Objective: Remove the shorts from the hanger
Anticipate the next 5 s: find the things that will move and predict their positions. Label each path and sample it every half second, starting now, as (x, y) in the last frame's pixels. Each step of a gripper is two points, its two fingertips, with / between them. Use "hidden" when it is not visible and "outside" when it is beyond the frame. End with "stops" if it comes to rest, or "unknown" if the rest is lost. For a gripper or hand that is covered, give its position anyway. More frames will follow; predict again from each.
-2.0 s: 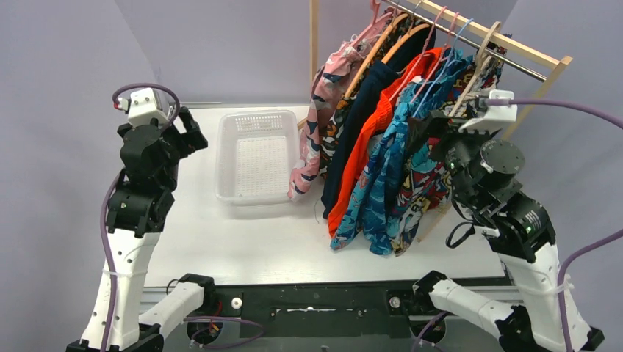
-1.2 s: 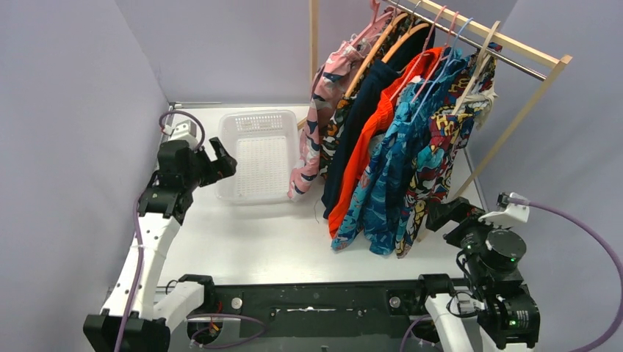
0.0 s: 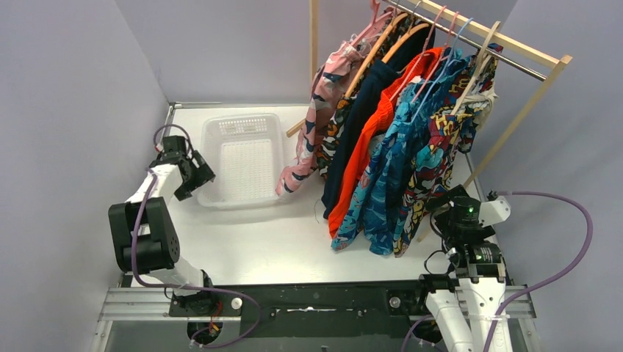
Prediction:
white plastic basket: (243, 161) (205, 177) stops
wooden clothes rack with garments: (409, 117) (409, 117) (409, 117) (409, 117) (409, 117) (409, 117) (409, 117) (409, 117) (405, 114) (391, 107) (384, 97)
pink patterned shorts: (326, 111) (329, 115) (329, 115) (329, 115) (329, 115) (329, 115) (329, 115) (329, 115) (326, 117) (319, 121) (320, 121)
pink plastic hanger: (364, 36) (364, 36) (364, 36) (364, 36) (364, 36) (364, 36) (364, 36) (364, 36) (358, 34) (339, 31) (334, 27)
robot's left gripper: (191, 193)/(209, 181) (168, 211)/(184, 193) (168, 191)/(187, 174) (213, 172)/(234, 163) (271, 123)/(292, 122) (280, 120)/(299, 120) (280, 132)/(296, 134) (287, 134)/(289, 134) (280, 140)/(282, 140) (265, 156)/(268, 156) (262, 161)/(265, 161)
robot's right gripper: (435, 201)/(453, 226) (439, 204)/(455, 231) (428, 211)/(441, 236) (422, 205)/(438, 226) (424, 201)/(440, 220) (422, 203)/(439, 223) (420, 204)/(436, 224) (420, 204)/(436, 224) (420, 197)/(437, 215) (418, 182)/(435, 199) (417, 165)/(435, 180)

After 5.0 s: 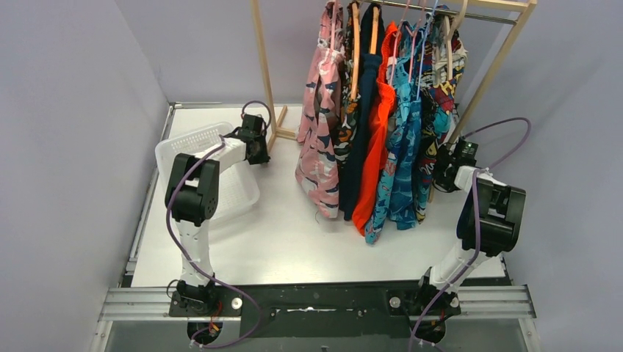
white plastic basket: (207, 175) (207, 175) (204, 177) (204, 177) (204, 177) (206, 173) (209, 167) (207, 162) stops
wooden clothes rack with garments: (384, 96) (385, 96) (386, 96) (385, 90) (385, 83) stops
pink patterned shorts: (320, 121) (321, 121) (321, 121) (326, 117) (334, 112) stops
robot's left gripper: (262, 161)/(265, 161) (261, 164)/(273, 162) (262, 163)/(279, 160) (260, 154)/(279, 151) (237, 161)/(261, 157) (230, 184)/(245, 182) (241, 186)/(251, 189) (219, 171)/(244, 176) (224, 160)/(252, 161) (226, 165)/(253, 165) (223, 165)/(251, 163)
robot's right gripper: (417, 165)/(436, 181) (420, 179)/(438, 197) (414, 184)/(428, 204) (423, 172)/(436, 190) (423, 158)/(441, 173) (439, 166)/(458, 184) (450, 162)/(470, 183) (444, 164)/(468, 181) (403, 165)/(422, 169) (323, 177)/(351, 167) (353, 90)/(380, 89)

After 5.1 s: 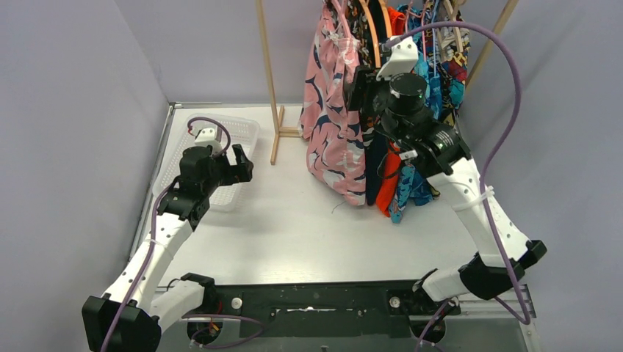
pink patterned shorts: (334, 113) (334, 113) (333, 110) (332, 105) (327, 101) (326, 102) (328, 122) (329, 164) (329, 187) (332, 207) (342, 219)
pink plastic hanger: (341, 17) (341, 17) (342, 17) (341, 17) (333, 19) (327, 22) (325, 46) (324, 113) (318, 156) (312, 178) (319, 181)
robot's left gripper: (223, 165)/(251, 163) (225, 166)/(252, 164) (227, 168)/(253, 166) (227, 169)/(253, 167) (226, 169)/(252, 167) (225, 169)/(251, 166) (225, 169)/(251, 166) (226, 164)/(251, 160) (214, 131)/(239, 123) (213, 152)/(240, 146) (223, 160)/(247, 155)
robot's right gripper: (351, 85)/(374, 84) (346, 72)/(361, 71) (344, 74)/(353, 72) (350, 75)/(351, 75) (342, 74)/(343, 74) (338, 66)/(340, 66) (343, 98)/(344, 97) (353, 164)/(354, 164) (357, 185)/(358, 184) (365, 212)/(365, 211) (384, 204)/(384, 203)

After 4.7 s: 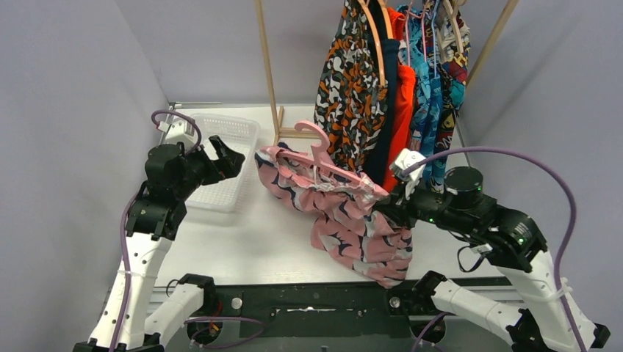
pink patterned shorts: (344, 214) (341, 223) (344, 219) (342, 222) (340, 222) (340, 222) (338, 225) (342, 219) (335, 227) (325, 233) (323, 232)
pink plastic hanger: (318, 165) (319, 194) (327, 176) (318, 187) (315, 181) (313, 179) (309, 182) (310, 167) (316, 175) (304, 185) (298, 184)
robot's left gripper: (216, 160)/(242, 155) (232, 159)/(255, 155) (261, 182)/(283, 180) (280, 177)/(301, 180) (299, 172)/(319, 178) (310, 167)/(322, 170) (315, 172)/(317, 173) (303, 149)/(306, 149) (311, 164)/(315, 165) (306, 170)/(309, 171) (300, 170)/(303, 171)
robot's right gripper: (375, 203)/(375, 201) (370, 220)/(371, 219) (375, 204)/(375, 203) (369, 214)/(370, 213) (365, 208)/(365, 207) (363, 209)/(363, 208) (361, 210)/(364, 205) (368, 170)/(383, 155) (375, 167)/(392, 154) (339, 195)/(351, 187) (340, 184)/(353, 179)

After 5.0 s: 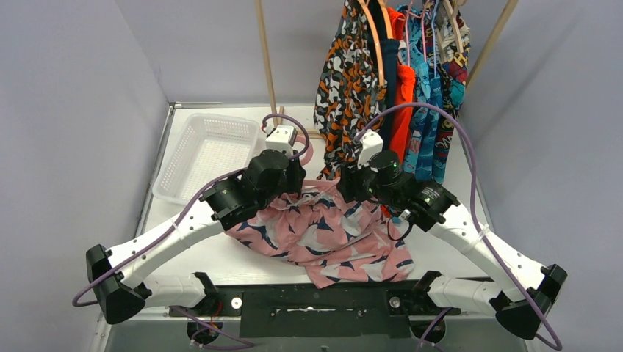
pink plastic hanger: (298, 184) (297, 183) (298, 182) (293, 179) (291, 178) (293, 180) (298, 182) (304, 186) (306, 188) (312, 188) (325, 185)
robot's left gripper: (300, 170)/(303, 171) (299, 172)/(302, 172) (294, 166)/(297, 166) (290, 169)/(293, 169) (280, 157)/(283, 157) (286, 162)/(289, 162) (295, 164)/(298, 164) (300, 169)/(303, 169) (302, 169)/(304, 169) (292, 172)/(309, 178) (267, 186)/(290, 186)
robot's right gripper: (340, 184)/(353, 179) (342, 181)/(342, 181) (380, 177)/(380, 177) (372, 186)/(373, 186) (369, 192)/(370, 192) (370, 183)/(394, 175) (374, 175)/(388, 169) (372, 187)/(374, 184) (366, 193)/(366, 192) (374, 193)/(374, 193) (380, 196)/(381, 195)

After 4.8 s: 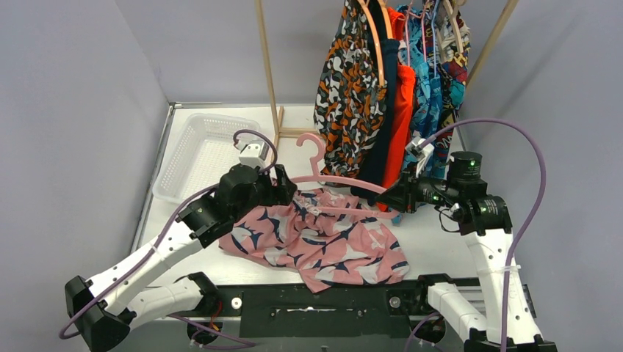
pink plastic hanger: (318, 188) (337, 180) (352, 160) (354, 137) (303, 148) (326, 115) (313, 70) (302, 33) (308, 40) (300, 37) (305, 39)
robot's left gripper: (272, 183)/(293, 185) (277, 199)/(288, 199) (296, 212)/(299, 212) (277, 196)/(284, 195) (272, 193)/(288, 192) (265, 194)/(286, 192) (267, 197)/(290, 195) (269, 201)/(292, 199) stops
robot's right gripper: (378, 196)/(378, 196) (388, 193)/(389, 192) (400, 179)/(401, 178) (398, 162)/(399, 162) (341, 167)/(342, 166) (345, 145)/(347, 144) (331, 93)/(332, 93) (318, 60)/(320, 60) (323, 66)/(325, 65) (312, 103)/(325, 99) (331, 189)/(347, 183)

